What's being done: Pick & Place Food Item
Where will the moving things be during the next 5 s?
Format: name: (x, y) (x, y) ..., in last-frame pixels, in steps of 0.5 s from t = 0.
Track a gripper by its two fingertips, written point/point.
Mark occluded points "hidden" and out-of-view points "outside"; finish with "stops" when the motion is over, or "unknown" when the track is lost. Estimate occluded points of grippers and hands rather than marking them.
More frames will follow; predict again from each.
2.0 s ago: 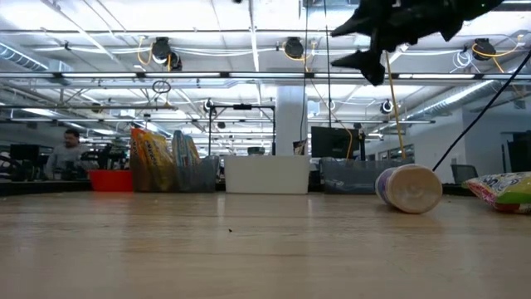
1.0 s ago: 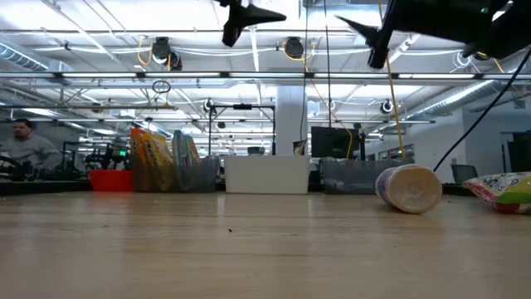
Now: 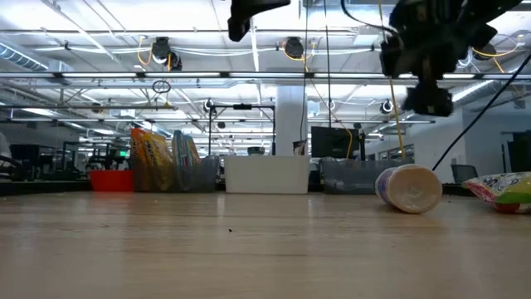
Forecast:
bottle with purple label: (408, 189) (408, 189) (408, 189) (408, 189) (408, 189) (408, 189) (408, 189) (414, 189) (411, 189) (415, 189) (421, 189)
robot's left gripper: (288, 1)/outside (286, 16)/outside (284, 23)/outside (251, 60)/(256, 35) (247, 55)/(249, 28) (246, 53)/(248, 25) (247, 55)/(250, 29) (253, 50)/(256, 23) stops
robot's right gripper: (394, 71)/(399, 104) (462, 117)/(464, 142) (419, 133)/(423, 156) (393, 123)/(413, 149) (373, 118)/(398, 142) (367, 114)/(391, 138) (359, 109)/(378, 132) (394, 174)/(443, 204) (375, 162)/(426, 203) (366, 159)/(415, 200) (362, 153)/(411, 195)

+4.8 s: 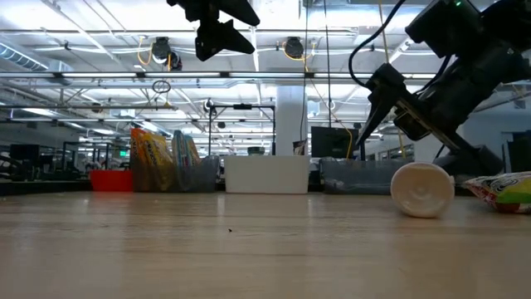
robot's left gripper: (252, 51)/(255, 25) (252, 51)/(255, 25) (252, 51)/(255, 25) (251, 53)/(254, 28) (247, 56)/(249, 31) (243, 58)/(246, 35) stops
robot's right gripper: (358, 149)/(405, 192) (369, 157)/(421, 198) (377, 108)/(433, 145) (386, 128)/(470, 168) (373, 162)/(461, 191) (377, 174)/(469, 200) (375, 194)/(476, 223) (373, 201)/(473, 228) (375, 202)/(477, 230) (381, 205)/(474, 230) (398, 210)/(449, 224)

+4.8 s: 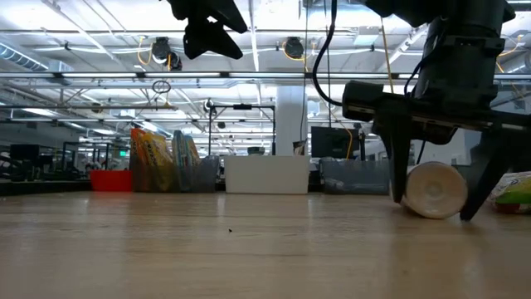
bottle with purple label: (430, 189) (406, 164) (383, 139) (357, 78) (329, 8) (331, 1) stops
robot's left gripper: (240, 57)/(243, 32) (240, 57)/(243, 32) (241, 60)/(245, 37) (275, 28)/outside (298, 12)/outside outside outside outside outside outside outside
robot's right gripper: (397, 210)/(458, 226) (390, 200)/(438, 215) (363, 154)/(399, 172) (332, 74)/(352, 95) (315, 10)/(324, 34) (314, 2)/(321, 27) outside/(321, 21) (310, 5)/(316, 31) (312, 15)/(319, 40) (312, 16)/(318, 41) (310, 12)/(317, 38)

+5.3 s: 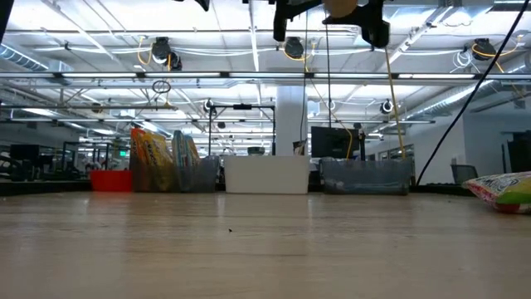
bottle with purple label: (339, 0) (341, 0) (321, 9) (313, 14) (310, 13) (308, 13) (307, 14) (307, 14) (308, 14) (309, 15) (282, 59)
robot's left gripper: outside outside outside (315, 11)/outside (316, 6)/outside (313, 10)/outside (313, 10)/outside (313, 10)/outside (311, 18)/outside (269, 33)/outside outside
robot's right gripper: (309, 9)/(316, 39) outside/(317, 37) outside/(325, 29) outside/(335, 19) outside/(322, 18) outside/(308, 17) outside/(306, 16) outside/(305, 10) outside/(305, 10) outside/(309, 12) (282, 34)/(283, 52)

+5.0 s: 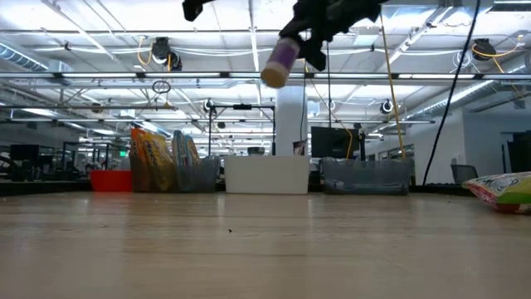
bottle with purple label: (282, 59) (270, 110) (275, 128) (279, 146) (278, 159) (278, 164) (276, 165) stops
robot's right gripper: (282, 34)/(283, 52) (265, 91)/(270, 98) (274, 117)/(279, 122) (271, 130)/(276, 133) (267, 140)/(272, 142) (270, 149)/(276, 151) (268, 149)/(274, 150) (267, 152)/(273, 154) (267, 154)/(277, 156) (264, 122)/(274, 126) (271, 121)/(275, 123)

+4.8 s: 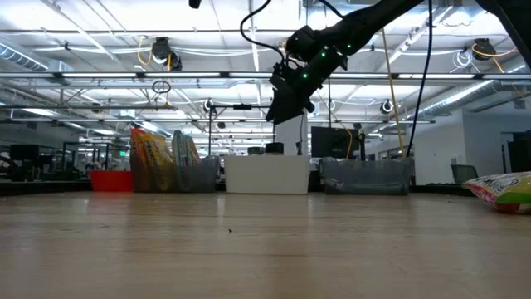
robot's right gripper: (267, 118)/(275, 122) (273, 123)/(274, 123) (277, 138)/(277, 138) (276, 141)/(276, 141) (277, 145)/(277, 145) (283, 157)/(283, 157) (281, 152)/(281, 152) (279, 147)/(280, 147) (278, 125)/(279, 125) (285, 83)/(289, 87) (273, 37)/(281, 64)

